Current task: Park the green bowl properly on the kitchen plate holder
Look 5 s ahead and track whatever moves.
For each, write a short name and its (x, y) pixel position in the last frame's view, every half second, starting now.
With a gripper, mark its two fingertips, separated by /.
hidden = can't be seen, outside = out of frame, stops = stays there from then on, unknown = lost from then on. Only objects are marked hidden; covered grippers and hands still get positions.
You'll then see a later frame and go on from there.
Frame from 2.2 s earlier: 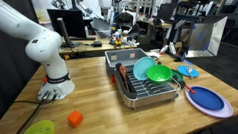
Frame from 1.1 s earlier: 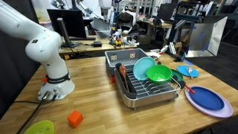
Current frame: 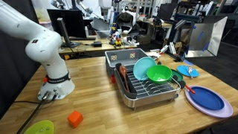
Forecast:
gripper: outside outside (230, 36)/(230, 42) (228, 36)/(227, 42) (227, 36)/(227, 42) (213, 38)/(208, 42) (201, 46)/(193, 50) (201, 46)/(194, 49) (199, 49)/(191, 51) (183, 58)/(172, 57) (173, 64)/(162, 65)

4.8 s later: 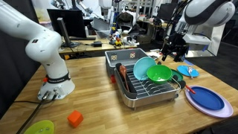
green bowl: (159, 74) (159, 74) (159, 74) (159, 74) (159, 74) (163, 76) (168, 79) (173, 81) (169, 78) (161, 76) (158, 80)
gripper: (175, 61)/(164, 61) (171, 67)/(162, 69) (170, 68)/(161, 71) (168, 71)/(160, 74) (166, 71)/(163, 72) (166, 72)/(165, 72) (174, 79)/(174, 79) (183, 80)/(183, 80) (180, 81)/(180, 80) (173, 79)/(173, 79) (170, 81)/(169, 81)

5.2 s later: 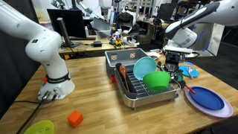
green bowl: (157, 81) (161, 81) (166, 82) (164, 81) (163, 80) (164, 80) (161, 80) (158, 80) (160, 82) (162, 85) (162, 85)
gripper: (169, 83)/(169, 83) (173, 83)/(172, 82) (183, 82)/(182, 82) (178, 81)/(177, 81) (177, 80)/(176, 80) (178, 79)/(177, 79) (172, 77)/(171, 78) (171, 79)/(170, 79) (172, 80)/(170, 80) (176, 82)/(166, 83) (177, 81)/(166, 83)

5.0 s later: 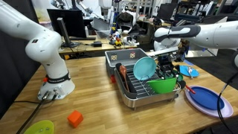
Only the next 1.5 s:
gripper: (177, 81)/(166, 83) (174, 70)/(159, 71) (168, 59)/(155, 58) (163, 52)/(151, 49)

